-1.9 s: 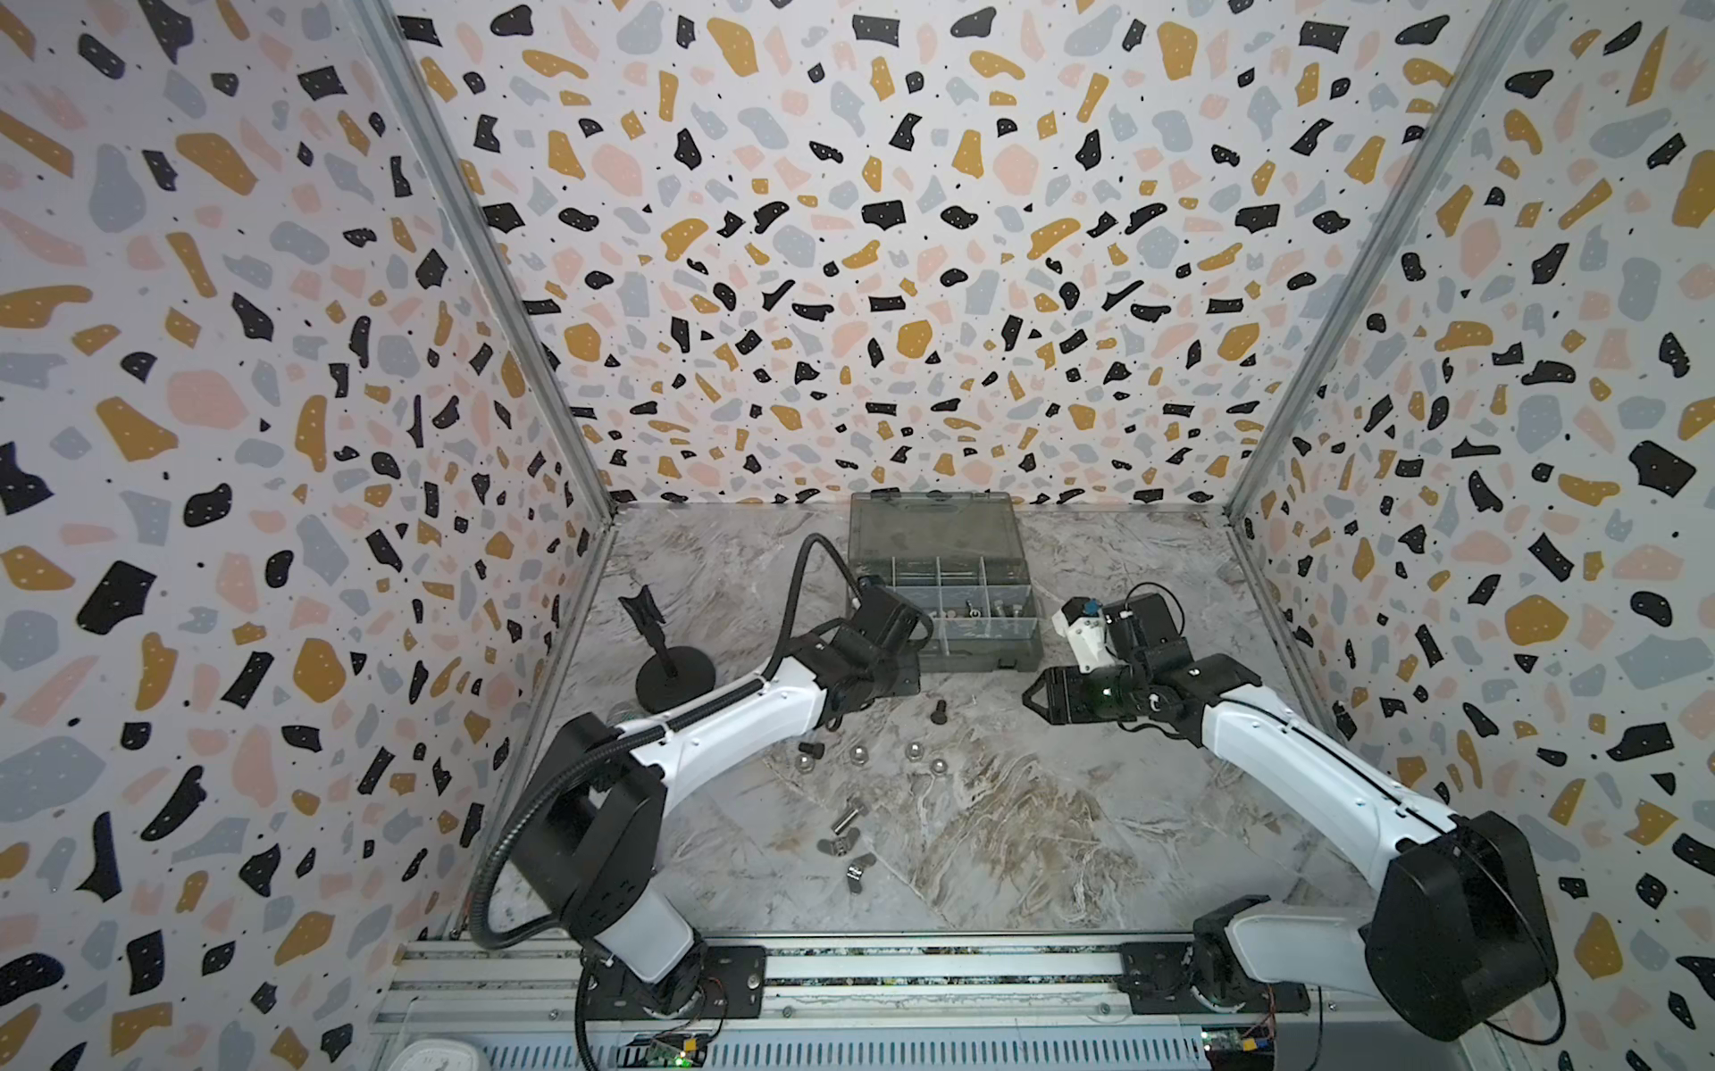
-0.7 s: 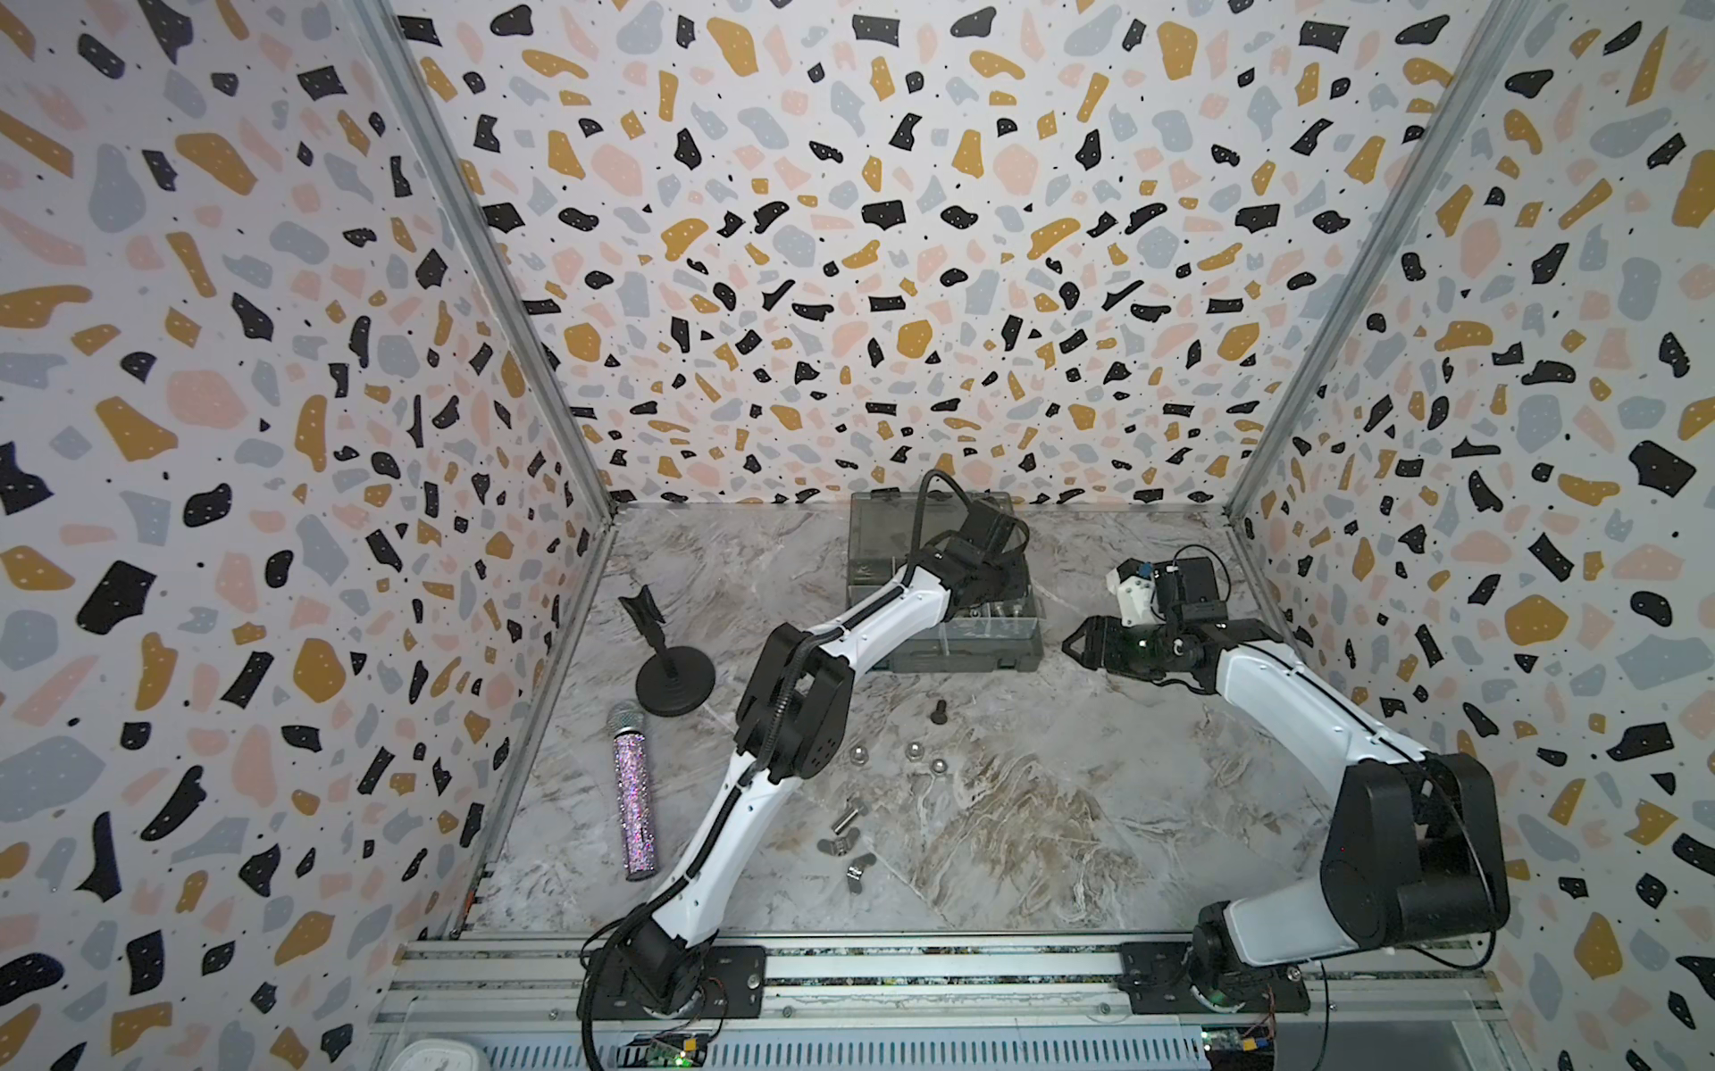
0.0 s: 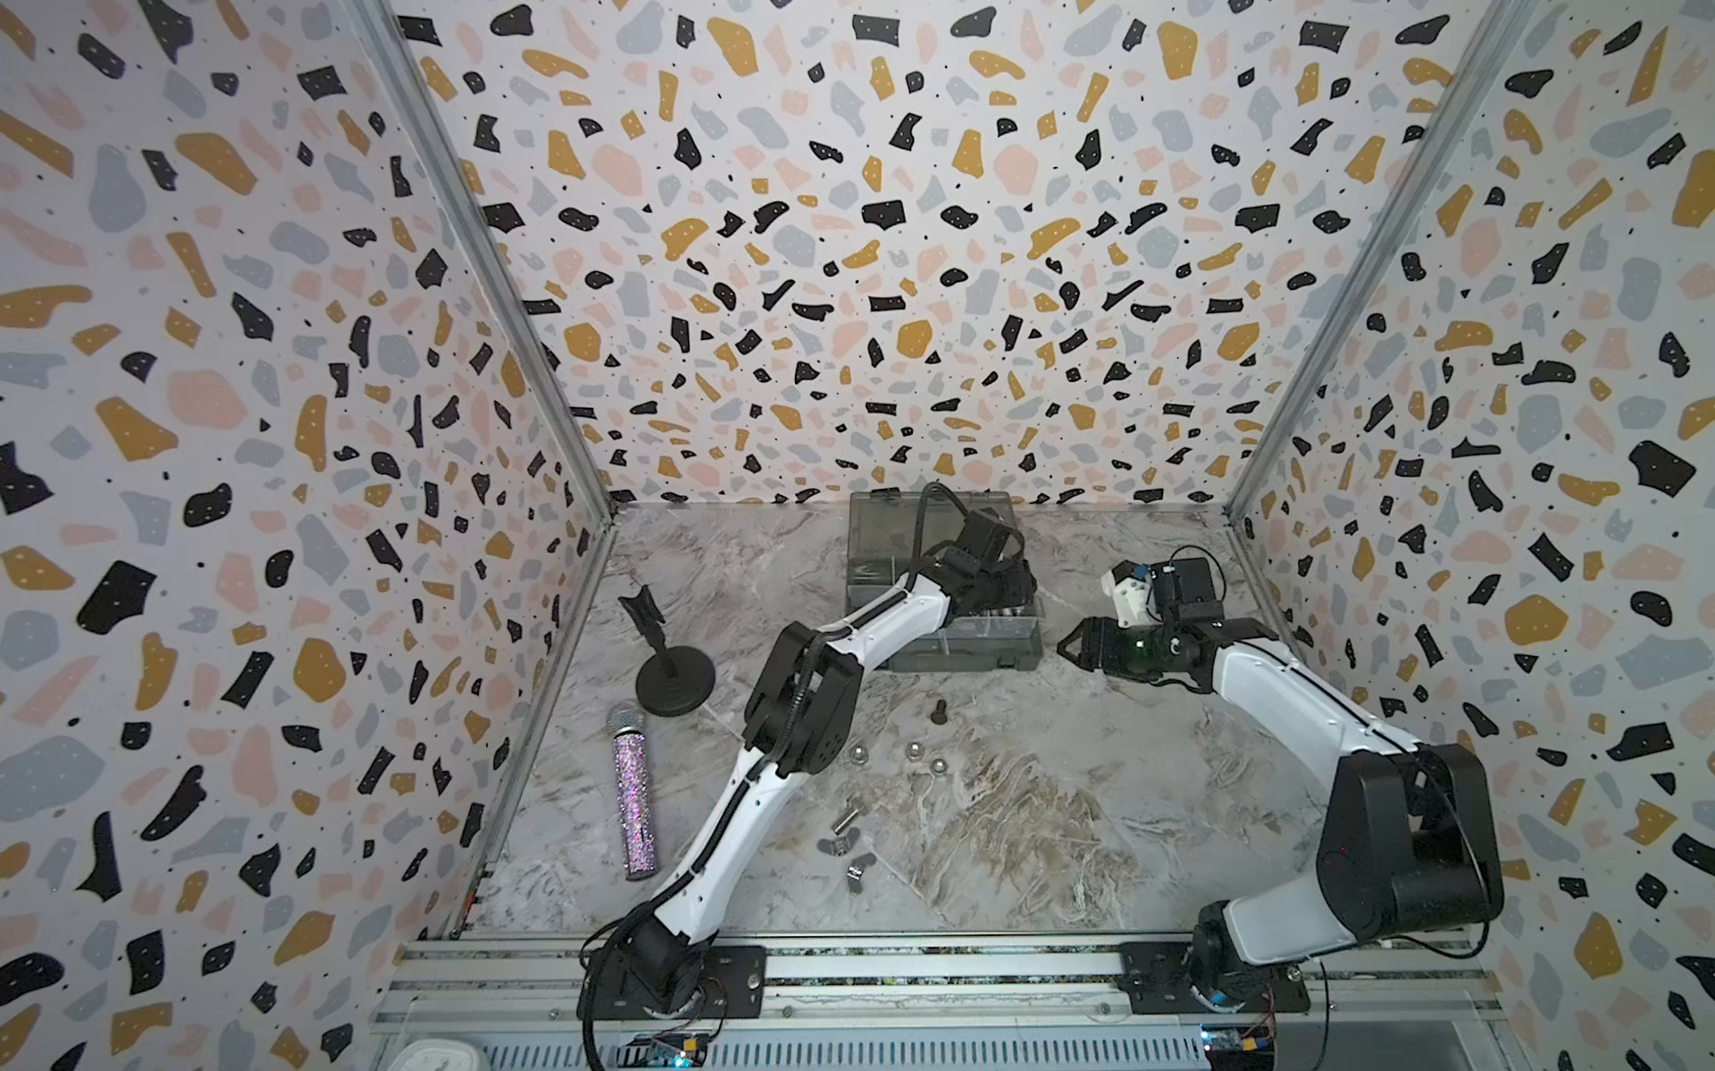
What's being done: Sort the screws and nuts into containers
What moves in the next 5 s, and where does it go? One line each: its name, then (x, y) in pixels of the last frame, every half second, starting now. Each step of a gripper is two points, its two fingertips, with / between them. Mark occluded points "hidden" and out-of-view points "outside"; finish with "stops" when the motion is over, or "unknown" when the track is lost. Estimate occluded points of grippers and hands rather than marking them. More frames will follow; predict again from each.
left gripper: (1021, 578)/(1026, 605) (1008, 554)/(1008, 589) (874, 731)/(871, 766) (862, 779)/(859, 810) (855, 812)/(853, 841) (857, 814)/(858, 843) (857, 818)/(860, 843) (861, 823)/(863, 838) (866, 823)/(869, 834) (884, 791)/(887, 801) (911, 739)/(914, 749)
right gripper: (1058, 645)/(1080, 667) (1045, 648)/(1069, 672) (997, 723)/(1026, 750) (1003, 746)/(1032, 775) (1005, 756)/(1034, 785) (1005, 758)/(1035, 788) (1008, 762)/(1037, 791) (1009, 769)/(1039, 796) (1010, 774)/(1040, 801) (1017, 765)/(1046, 792) (1027, 746)/(1056, 772)

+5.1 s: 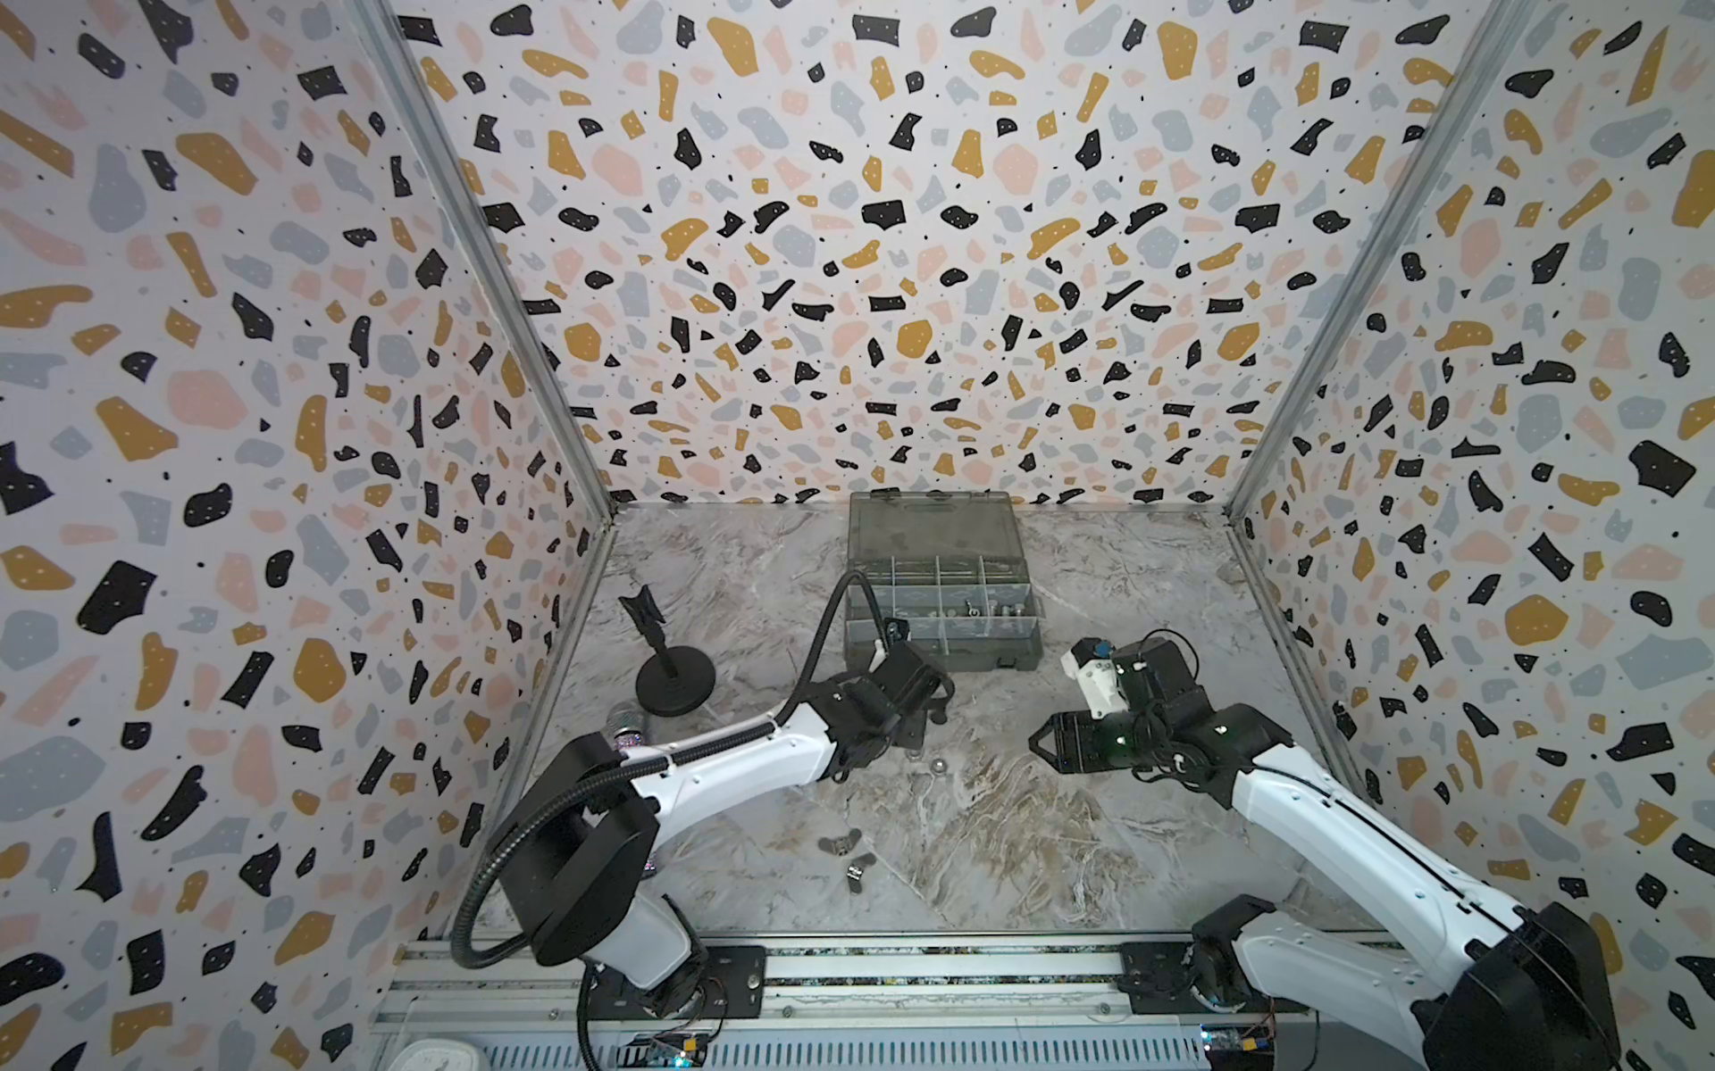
left gripper: (916, 728)/(919, 739) (983, 619)/(989, 629) (993, 608)/(999, 621) (1003, 597)/(1009, 613) (1013, 586)/(1018, 605) (1034, 554)/(1032, 586) (941, 623)/(938, 670) (871, 708)/(868, 760) (863, 718)/(860, 771) stops
right gripper: (1029, 742)/(1058, 768) (1037, 699)/(1064, 723) (1040, 697)/(1067, 720) (1042, 695)/(1069, 718) (1045, 693)/(1072, 715) (1048, 691)/(1075, 712) (997, 731)/(1025, 753) (953, 751)/(979, 771) (934, 743)/(957, 763) (930, 762)/(951, 777) (926, 768)/(944, 782)

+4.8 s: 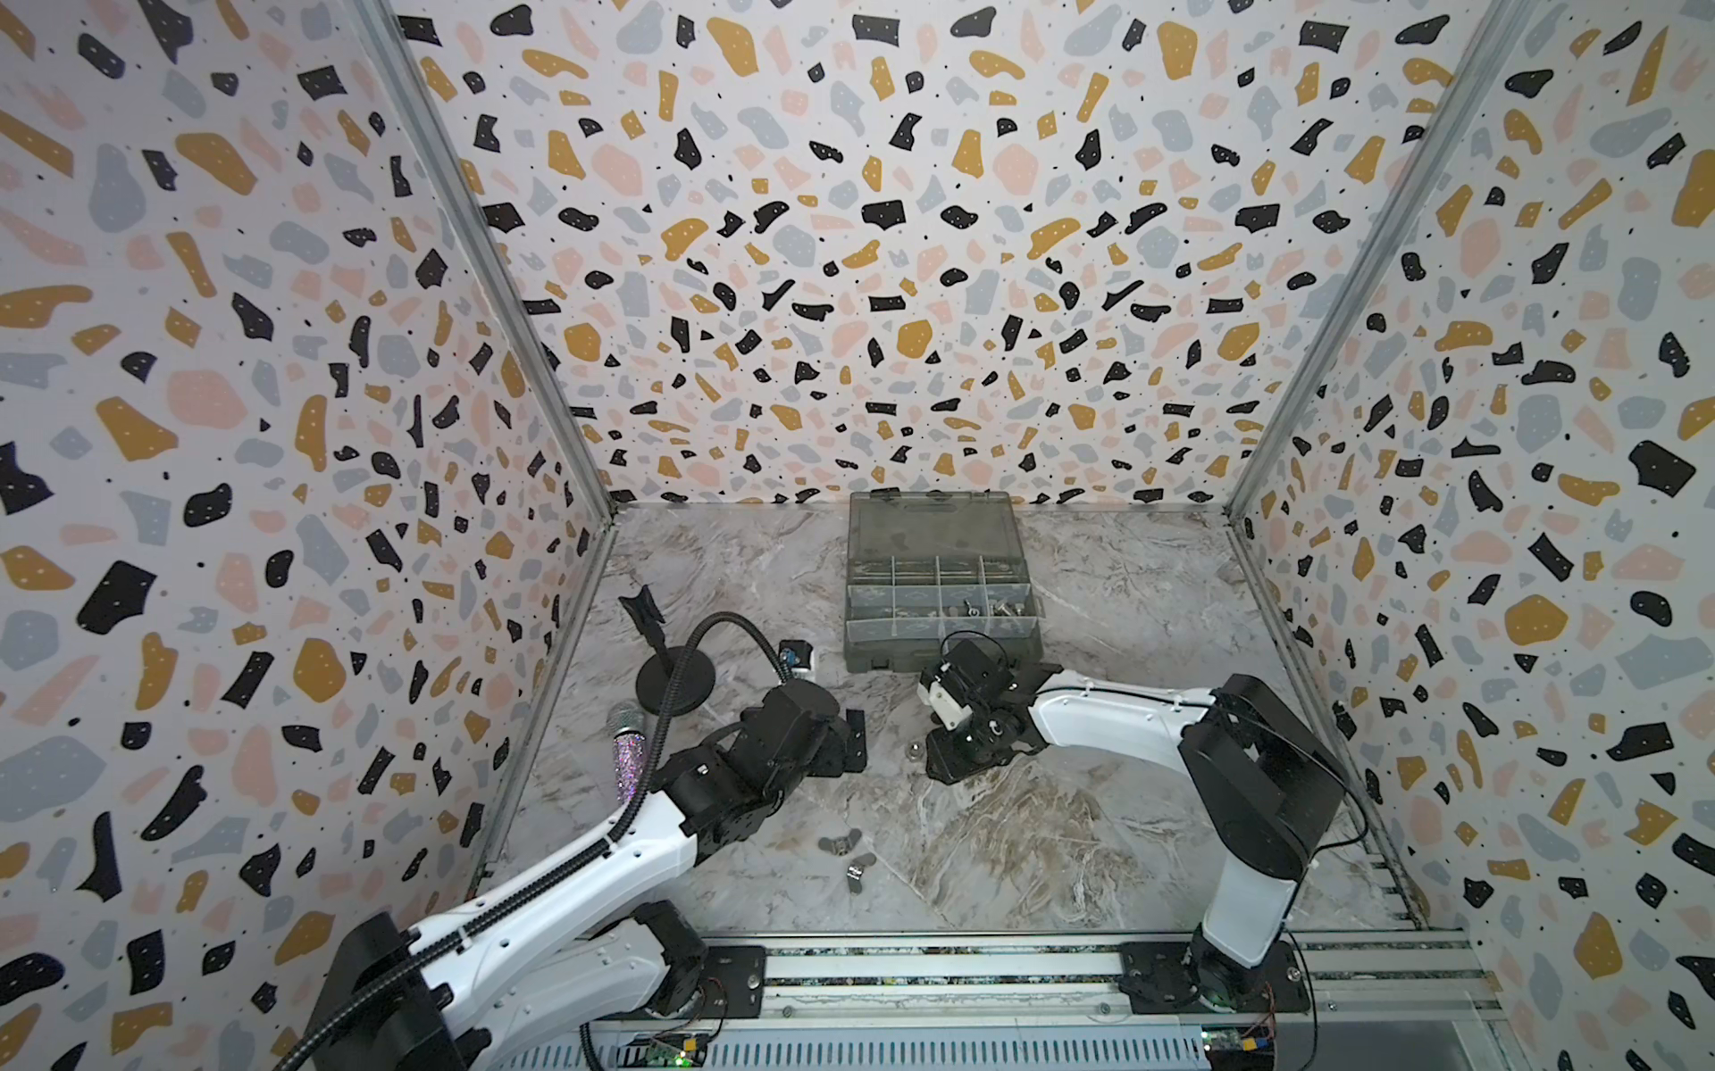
left gripper: (857, 715)/(857, 768) (852, 712)/(855, 766) (854, 713)/(854, 767) (868, 689)/(867, 743) (898, 629)/(895, 683) (906, 626)/(904, 676) (893, 637)/(891, 688) (868, 673)/(865, 724) (847, 701)/(844, 754) (839, 712)/(836, 766) (839, 712)/(836, 766)
right gripper: (927, 768)/(946, 782) (925, 768)/(941, 782) (927, 768)/(940, 778) (935, 725)/(946, 735) (943, 619)/(954, 627) (922, 611)/(936, 621) (910, 613)/(929, 628) (914, 654)/(936, 672) (908, 736)/(930, 752) (907, 764)/(926, 780) (908, 758)/(923, 772)

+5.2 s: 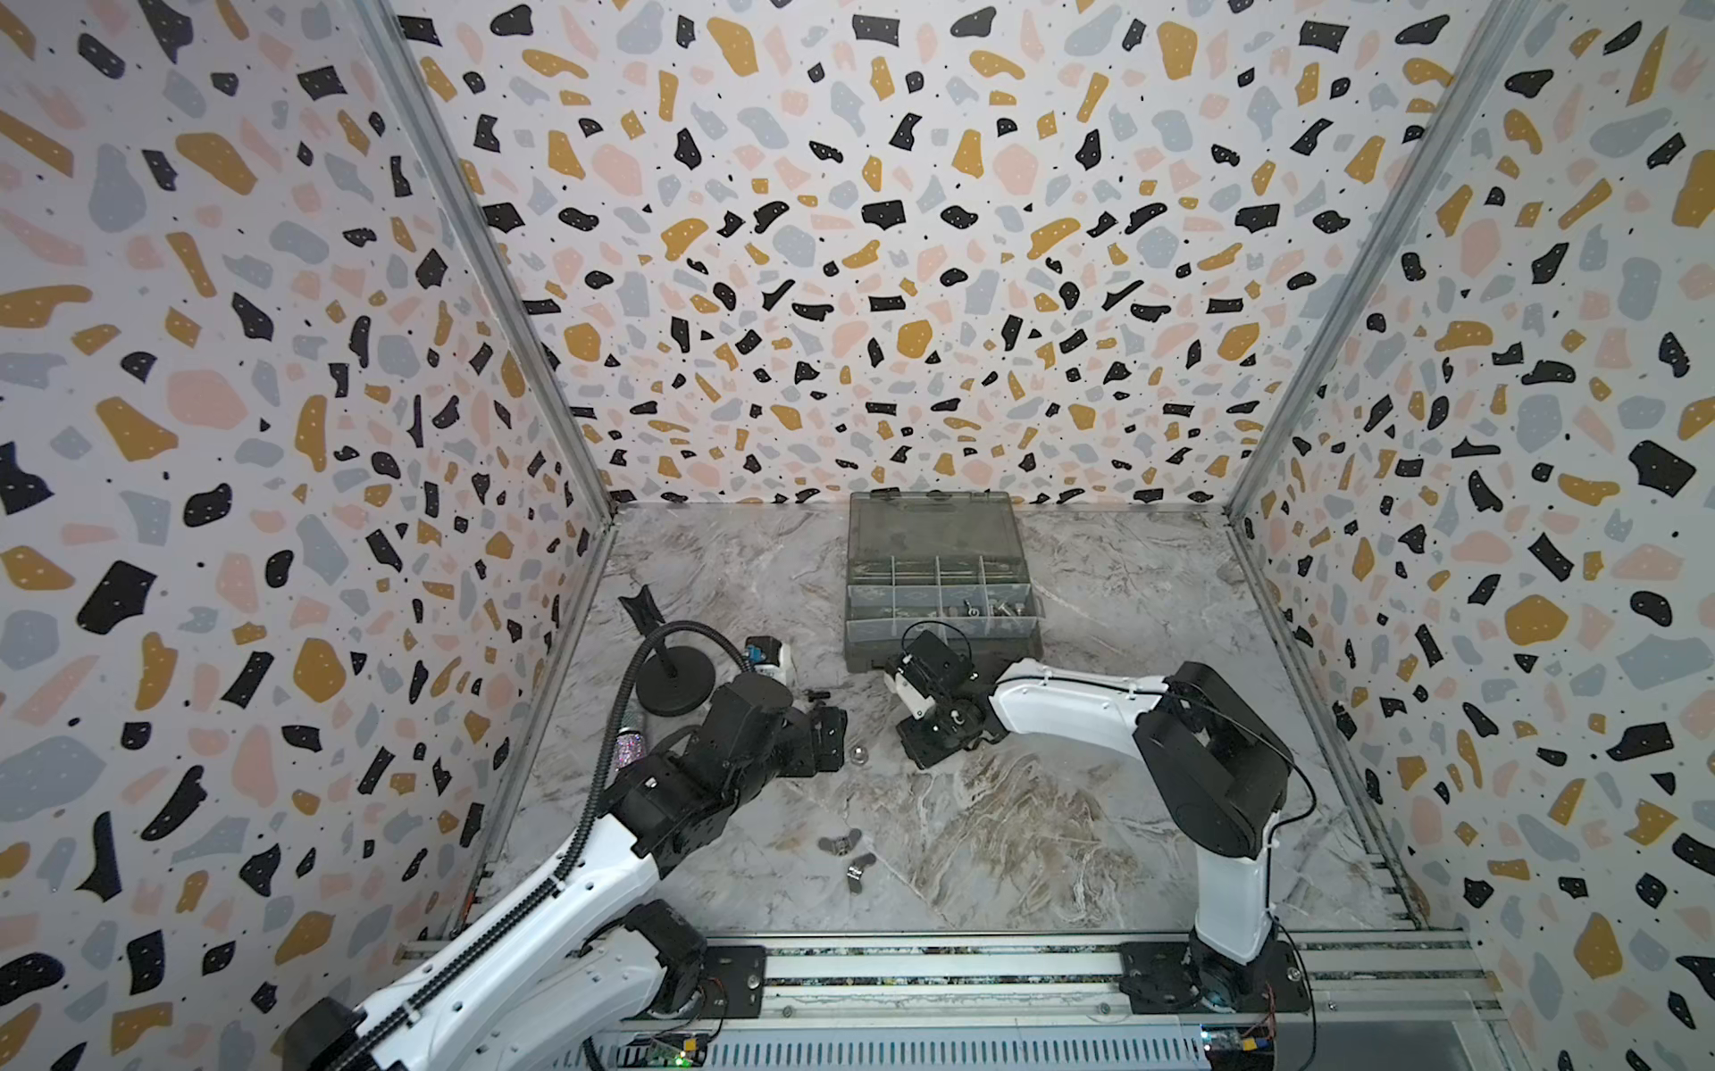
left gripper: (839, 712)/(836, 766) (846, 700)/(845, 754) (869, 675)/(867, 728) (883, 669)/(881, 715) (870, 672)/(867, 721) (842, 680)/(839, 737) (811, 693)/(809, 755) (793, 702)/(790, 766) (793, 702)/(790, 766) (802, 699)/(799, 762) (817, 694)/(814, 756)
right gripper: (908, 755)/(922, 768) (923, 708)/(934, 717) (928, 628)/(939, 636) (915, 602)/(929, 612) (899, 628)/(918, 643) (878, 675)/(899, 693) (855, 728)/(875, 745) (844, 762)/(861, 776) (852, 765)/(864, 776) (865, 751)/(875, 762) (881, 728)/(892, 738)

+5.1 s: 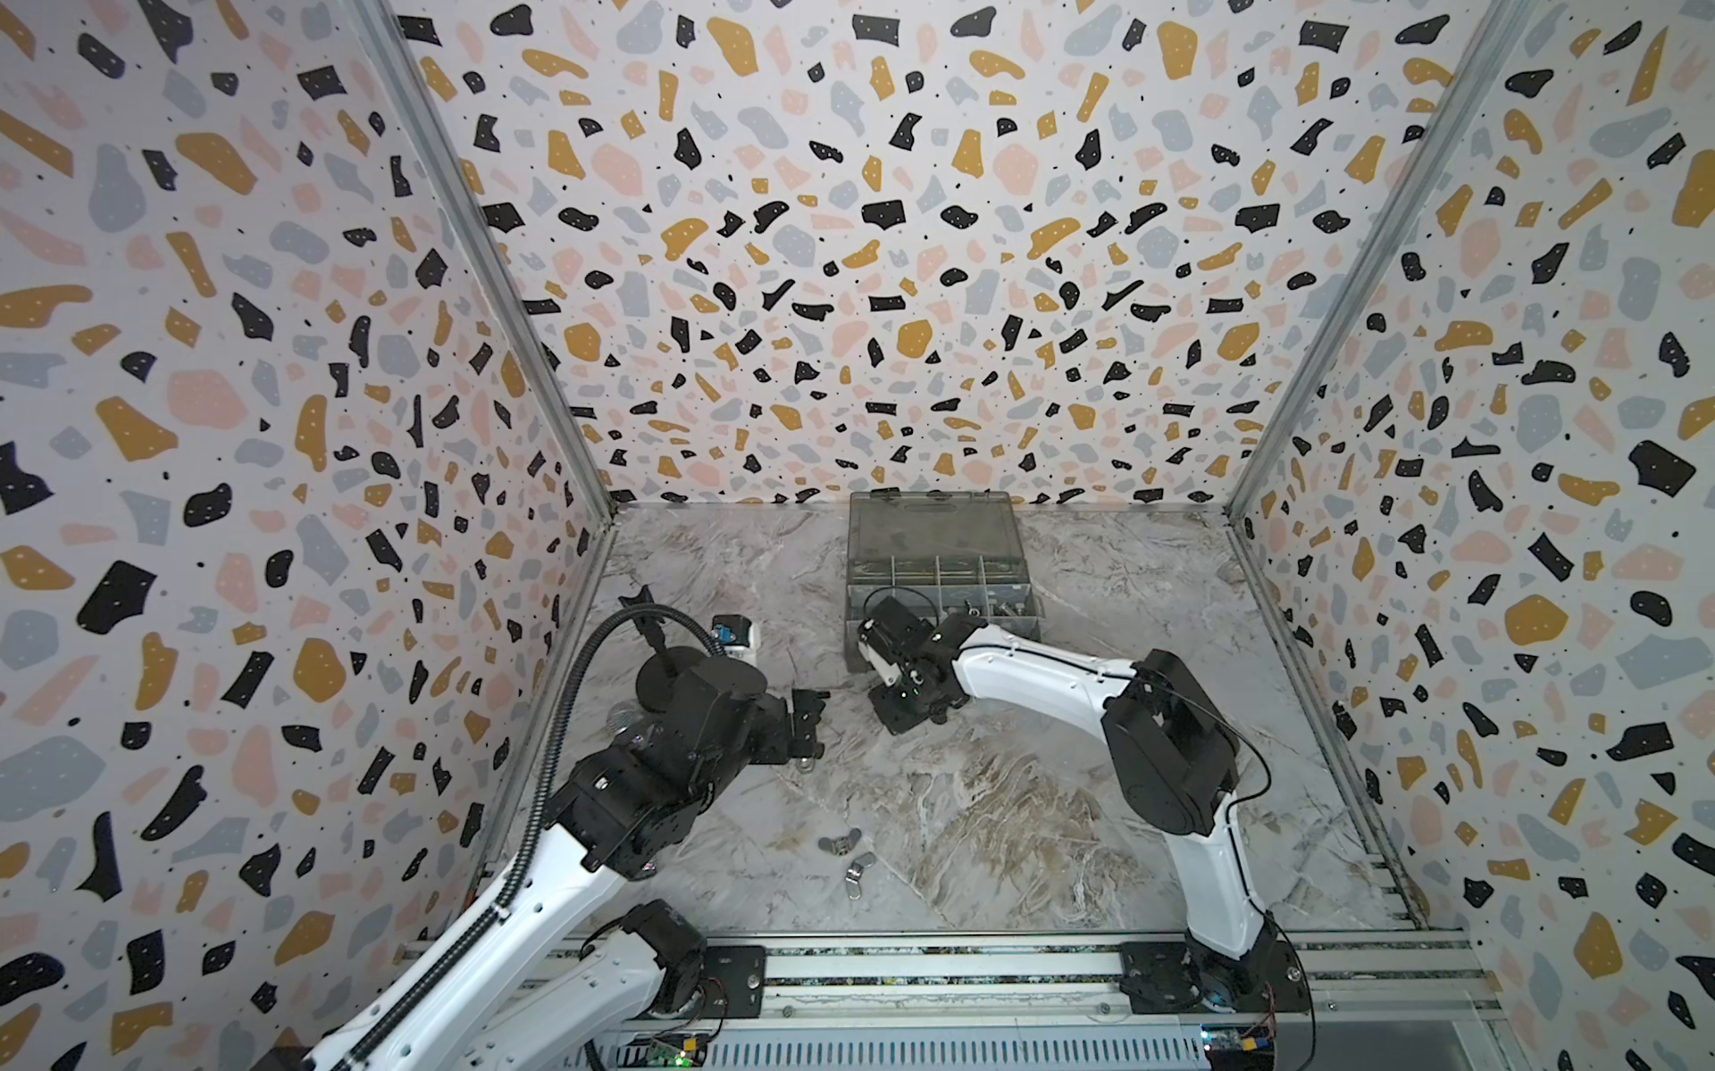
left gripper: (820, 693)/(817, 755) (851, 667)/(849, 724) (862, 664)/(861, 717) (847, 691)/(849, 742) (832, 725)/(835, 767) (820, 751)/(823, 785) (815, 758)/(817, 788) (815, 760)/(818, 783) (815, 764)/(819, 780) (816, 764)/(822, 778) (843, 707)/(848, 719)
right gripper: (884, 723)/(895, 734) (912, 643)/(923, 652) (924, 601)/(939, 613) (922, 604)/(943, 620) (940, 660)/(966, 682) (955, 710)/(986, 738) (957, 726)/(991, 755) (958, 728)/(993, 757) (961, 732)/(996, 759) (968, 724)/(1003, 752) (973, 706)/(1008, 734)

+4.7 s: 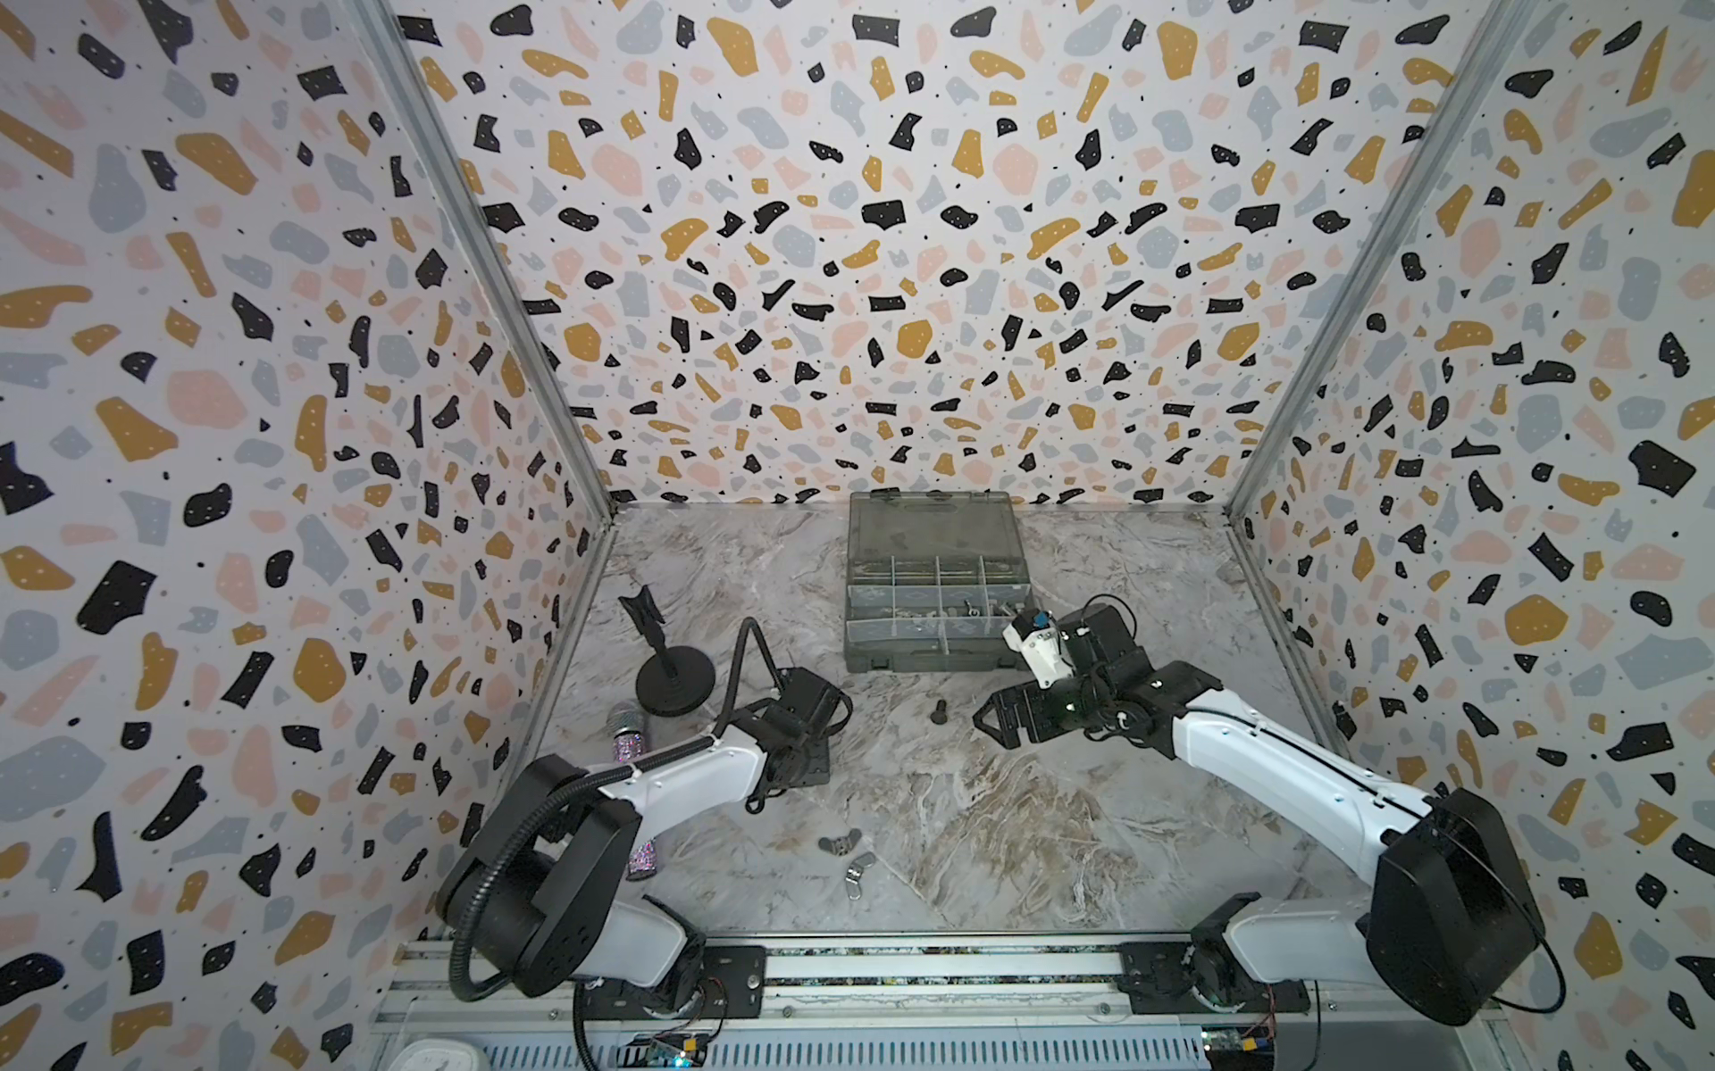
left gripper: (817, 763)/(823, 776) (860, 669)/(866, 680) (922, 570)/(927, 581) (934, 566)/(935, 590) (946, 562)/(943, 600) (855, 683)/(857, 731) (828, 725)/(831, 771) (836, 727)/(836, 764) (839, 696)/(839, 728) (844, 683)/(844, 707) (839, 683)/(839, 704)
right gripper: (973, 718)/(1008, 747) (973, 699)/(1008, 726) (978, 685)/(1013, 712) (985, 684)/(1018, 711) (991, 683)/(1024, 710) (965, 723)/(997, 750) (949, 743)/(981, 770) (948, 726)/(976, 750) (949, 696)/(975, 718) (962, 680)/(989, 699) (965, 677)/(994, 696)

